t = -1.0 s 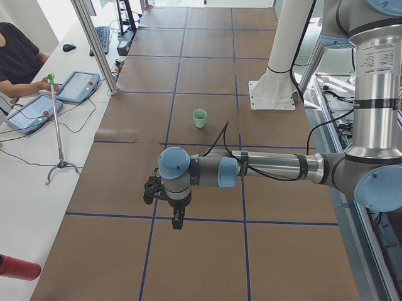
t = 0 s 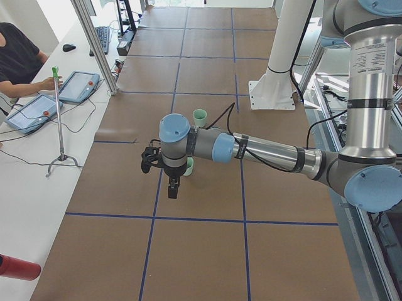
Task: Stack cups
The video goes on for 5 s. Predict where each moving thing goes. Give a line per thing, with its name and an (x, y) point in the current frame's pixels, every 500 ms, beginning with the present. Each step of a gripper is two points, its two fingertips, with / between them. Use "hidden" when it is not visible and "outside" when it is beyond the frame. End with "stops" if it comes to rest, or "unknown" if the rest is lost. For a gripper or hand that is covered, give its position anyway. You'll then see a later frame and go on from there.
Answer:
light green cup: (186, 167) (186, 167) (186, 167) (186, 167) (187, 164) (188, 159) (189, 153) (191, 135) (193, 117) (194, 105) (195, 108)
robot gripper: (172, 198)/(174, 192) (173, 192)/(175, 185) (175, 185)/(176, 179) (177, 182)/(178, 176) (179, 178)/(180, 172) (182, 170)/(183, 164) (185, 161)/(186, 156) (190, 141)/(189, 137) (194, 122)/(192, 118) (197, 108)/(195, 105) (198, 112)/(195, 109)

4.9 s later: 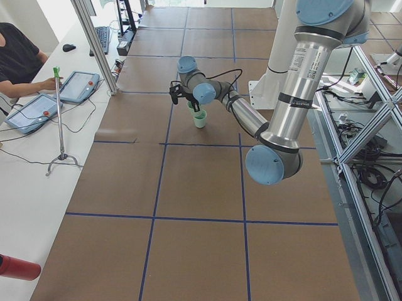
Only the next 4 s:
light green cup: (194, 108) (196, 110) (198, 112) (199, 115) stops
robot gripper: (197, 112)/(195, 108) (199, 113)/(197, 110) (200, 114)/(197, 111) (198, 116)/(196, 111) (185, 138)/(185, 133) (168, 170)/(170, 164) (163, 219)/(166, 212) (167, 226)/(169, 219) (171, 234)/(173, 227)

